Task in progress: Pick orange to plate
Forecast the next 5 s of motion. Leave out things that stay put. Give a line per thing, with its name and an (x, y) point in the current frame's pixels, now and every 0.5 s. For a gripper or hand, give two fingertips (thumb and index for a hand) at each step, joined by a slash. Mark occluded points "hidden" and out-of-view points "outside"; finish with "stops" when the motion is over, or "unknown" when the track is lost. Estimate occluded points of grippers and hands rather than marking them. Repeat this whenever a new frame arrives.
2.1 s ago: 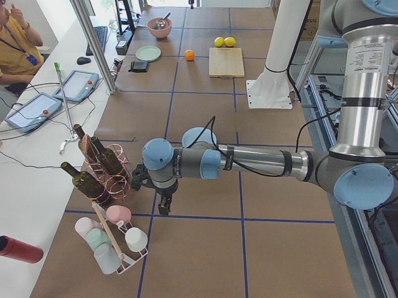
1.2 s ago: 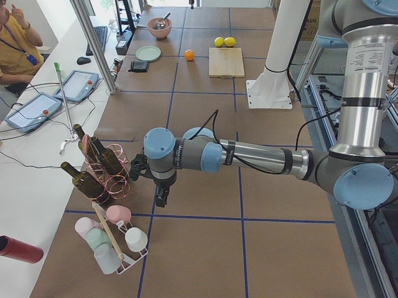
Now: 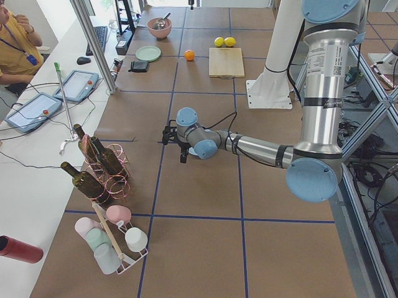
light blue plate: (199, 141) (199, 141) (199, 140) (198, 138) (196, 125) (193, 98) (192, 90) stops
hand on the right: (16, 18)/(12, 15) (11, 15)/(8, 11) (11, 15)/(8, 12) (12, 17)/(8, 13) (12, 19)/(8, 16) (10, 23)/(7, 19) (10, 24)/(7, 20) (10, 24)/(7, 20) (14, 25)/(11, 21) (20, 27)/(17, 22) (23, 27)/(20, 22)
robot's left gripper: (184, 161)/(187, 146) (191, 160)/(194, 146) (194, 160)/(196, 150) (195, 152)/(195, 151) (191, 114)/(191, 114) (194, 98)/(194, 97) (195, 100)/(195, 99) (197, 99)/(197, 98) (194, 96)/(192, 88) (190, 95)/(188, 87) (190, 95)/(188, 87)
robot's right gripper: (193, 10)/(191, 6) (193, 11)/(191, 7) (193, 12)/(191, 8) (194, 12)/(191, 8) (193, 12)/(191, 8) (194, 13)/(191, 10) (193, 14)/(190, 10) (192, 19)/(189, 15) (190, 33)/(190, 30) (192, 45)/(193, 41) (192, 52)/(193, 46)

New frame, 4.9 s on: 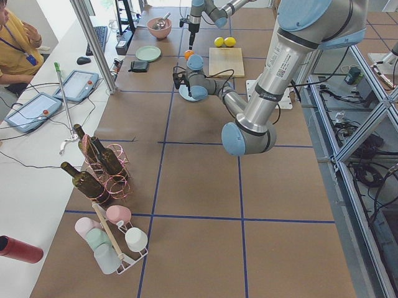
hand on the right: (24, 28)/(21, 23) (18, 25)/(15, 20) (13, 22)/(9, 18) (9, 20)/(6, 16) (9, 20)/(5, 16) (10, 19)/(6, 16) (11, 20)/(9, 16) (20, 25)/(18, 26) (26, 29)/(24, 33) (26, 29)/(25, 33) (35, 37)/(37, 40)
robot's left gripper: (190, 95)/(188, 87) (190, 95)/(188, 87) (190, 95)/(188, 87) (190, 95)/(188, 86) (190, 94)/(188, 85) (191, 90)/(189, 81) (189, 88)/(188, 78) (185, 105)/(185, 94) stops
robot's right gripper: (191, 50)/(193, 45) (192, 55)/(193, 49) (192, 57)/(193, 51) (191, 59)/(192, 52) (191, 60)/(192, 53) (190, 60)/(191, 55) (187, 62)/(189, 57) (193, 81)/(195, 76) (195, 89)/(197, 83) (192, 91)/(195, 85) (192, 92)/(195, 86)

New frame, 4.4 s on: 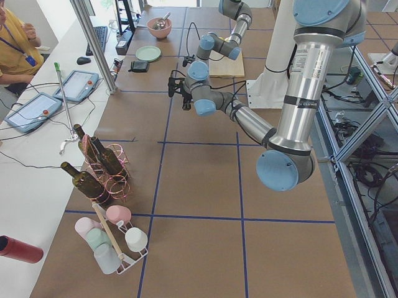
hand on the left: (4, 14)/(1, 9) (4, 13)/(1, 8) (3, 13)/(1, 8) (3, 13)/(1, 8) (4, 15)/(1, 10) (4, 16)/(1, 11) (4, 16)/(1, 11) (14, 32)/(14, 31) (26, 50)/(30, 55) (18, 38)/(20, 39) (11, 26)/(9, 24)
hand on the right: (24, 27)/(23, 32) (34, 36)/(35, 39) (43, 44)/(47, 46) (50, 49)/(55, 50) stops
robot's left gripper: (184, 108)/(184, 97) (184, 107)/(184, 97) (184, 107)/(184, 96) (184, 107)/(184, 96) (184, 108)/(184, 97) (181, 125)/(183, 114) (168, 160)/(175, 150) (156, 190)/(165, 178) (169, 203)/(177, 184) (178, 210)/(185, 188) (177, 213)/(185, 191)
robot's right gripper: (193, 90)/(195, 85) (192, 92)/(195, 86) (192, 92)/(195, 86) (192, 92)/(195, 85) (193, 79)/(196, 72) (193, 51)/(195, 45) (188, 26)/(187, 20) (187, 8)/(185, 3) (189, 6)/(187, 2) (190, 8)/(188, 3) (190, 12)/(188, 7)

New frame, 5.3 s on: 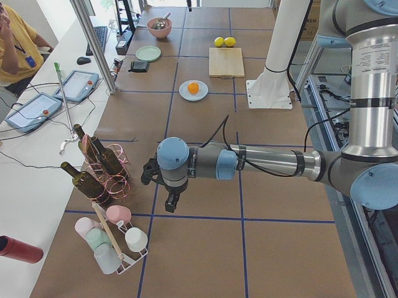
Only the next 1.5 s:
hand on the left: (6, 19)/(3, 14) (10, 29)/(7, 24) (15, 39)/(12, 35) (17, 45)/(16, 42)
robot's right gripper: (191, 12)/(189, 7) (193, 12)/(192, 7) (194, 11)/(193, 6) (200, 7)/(198, 3)

